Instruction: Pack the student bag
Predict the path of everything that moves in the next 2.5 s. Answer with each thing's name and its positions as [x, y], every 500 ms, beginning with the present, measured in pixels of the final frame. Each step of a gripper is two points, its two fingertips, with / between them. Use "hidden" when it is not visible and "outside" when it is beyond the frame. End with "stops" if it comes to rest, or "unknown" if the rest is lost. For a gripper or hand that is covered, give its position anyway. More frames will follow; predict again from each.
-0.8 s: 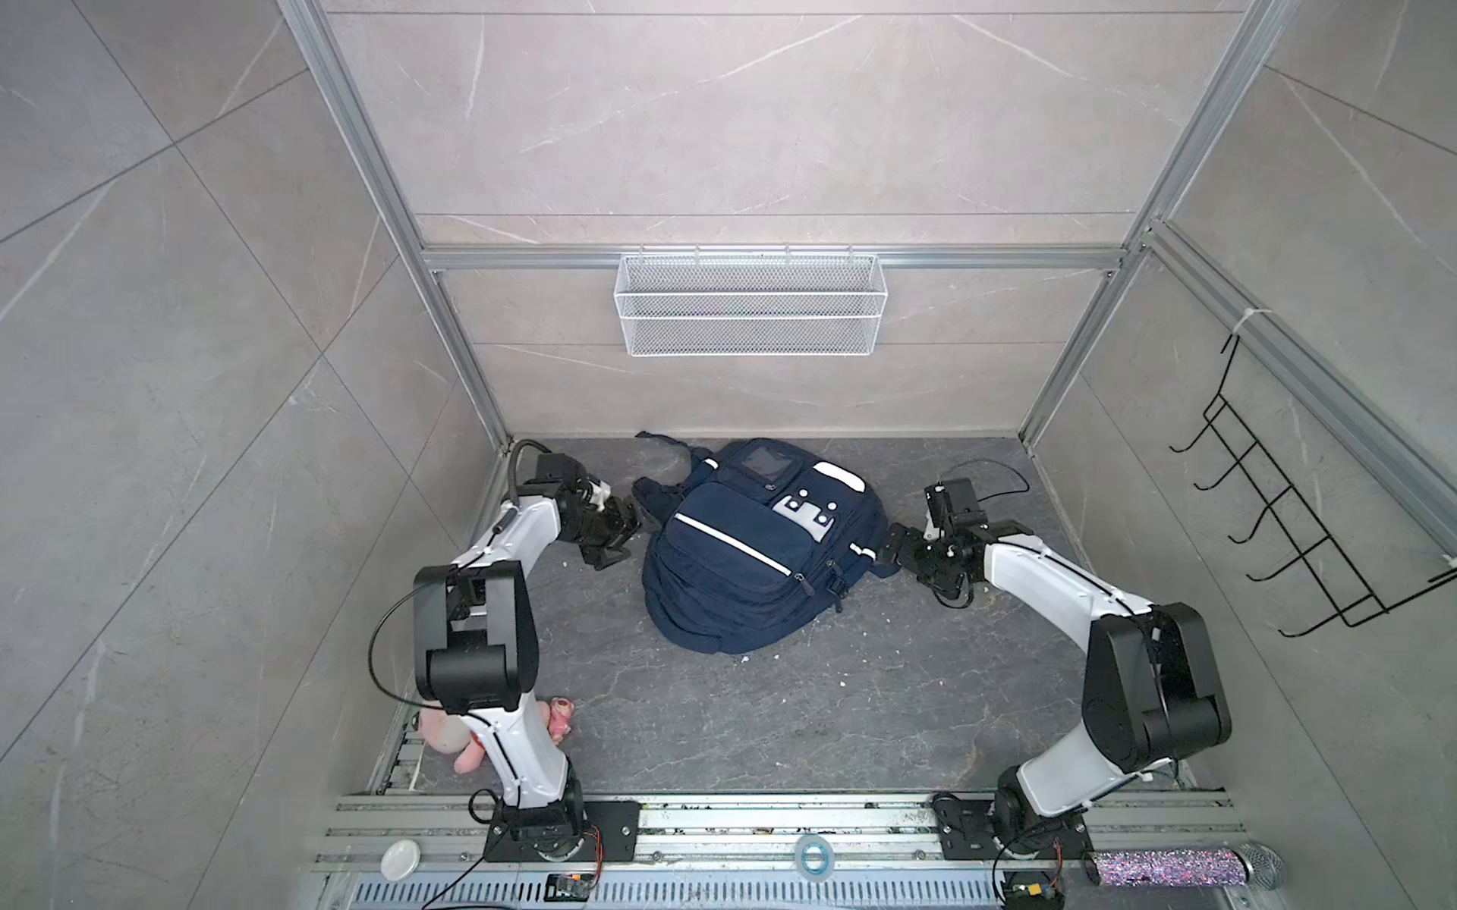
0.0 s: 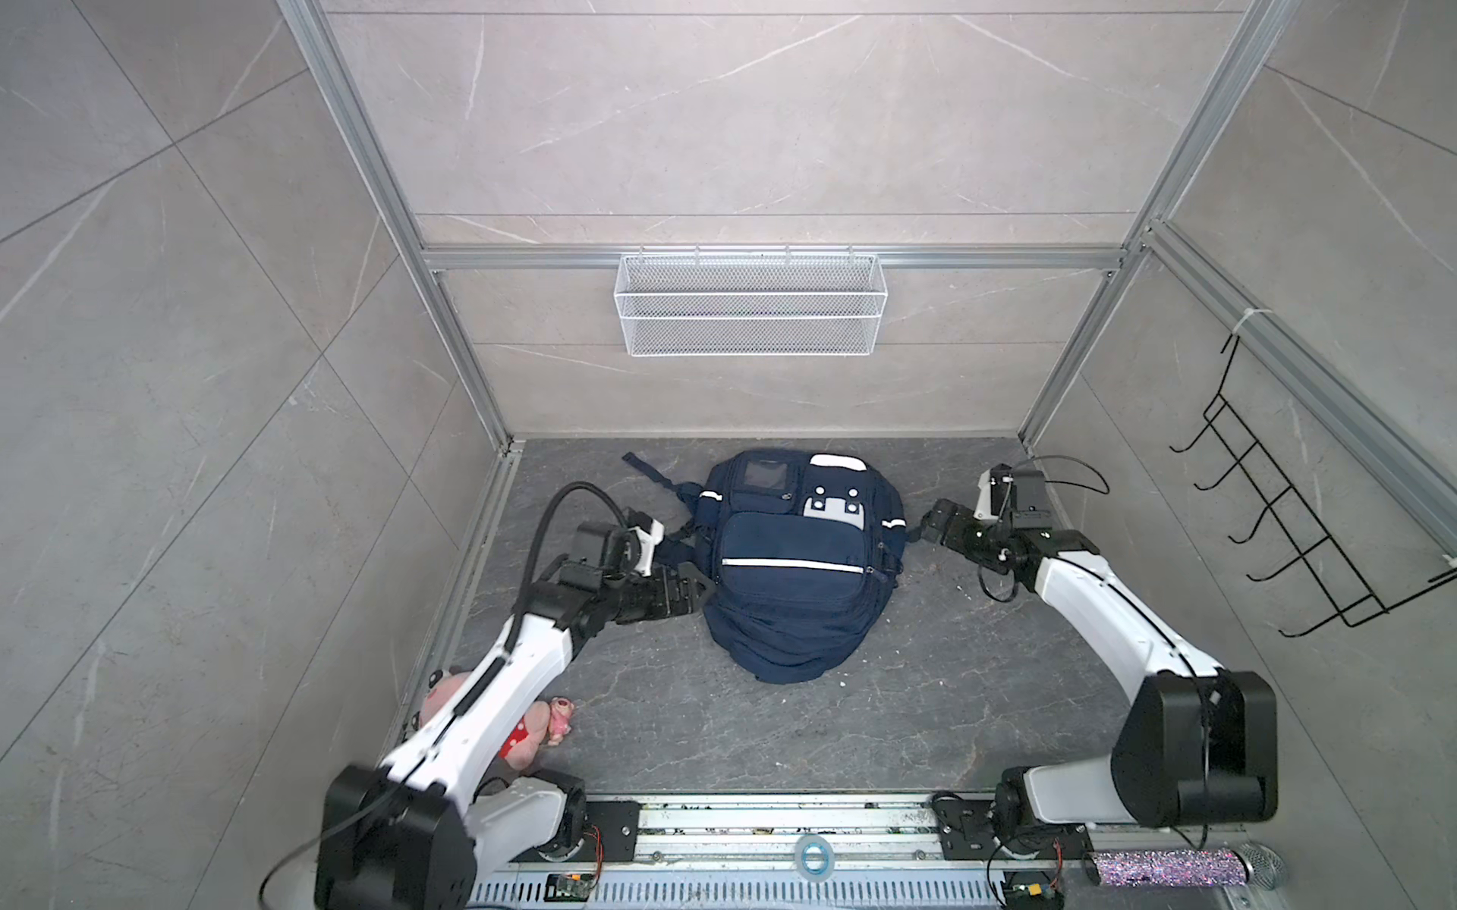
robot's left gripper: [666, 599]/[711, 590] [545, 599]/[600, 579] [523, 591]/[579, 578] [543, 577]/[597, 569] stops
robot's right gripper: [922, 522]/[971, 543] [951, 551]/[1000, 573] [940, 553]/[989, 565] [933, 547]/[982, 555] [922, 566]/[973, 568] [920, 561]/[971, 561]

